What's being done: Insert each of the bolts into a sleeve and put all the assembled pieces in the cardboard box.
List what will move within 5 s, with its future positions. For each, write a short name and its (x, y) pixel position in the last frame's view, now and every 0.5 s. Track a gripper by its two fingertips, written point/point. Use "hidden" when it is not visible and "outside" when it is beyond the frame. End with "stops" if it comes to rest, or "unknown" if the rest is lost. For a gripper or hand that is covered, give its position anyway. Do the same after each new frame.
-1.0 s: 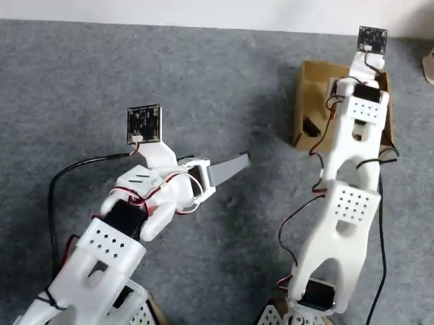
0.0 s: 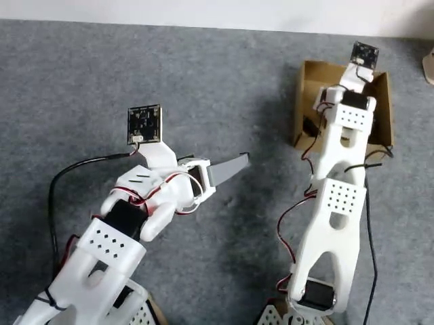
left gripper: (248, 160)/(247, 154) (223, 164)/(220, 159) (191, 172)/(189, 167) (147, 188)/(144, 185) (121, 197)/(117, 193) (121, 207)/(116, 204) (120, 221)/(116, 218) (117, 227)/(113, 225) stops
right gripper: (332, 108)/(346, 114) (336, 104)/(353, 111) (341, 101)/(360, 108) (342, 109)/(367, 114) (327, 131)/(365, 134) (314, 167)/(351, 163) (302, 200)/(338, 197) (294, 229)/(325, 227) (305, 225)/(328, 233) (305, 234)/(325, 238) (305, 234)/(325, 238)

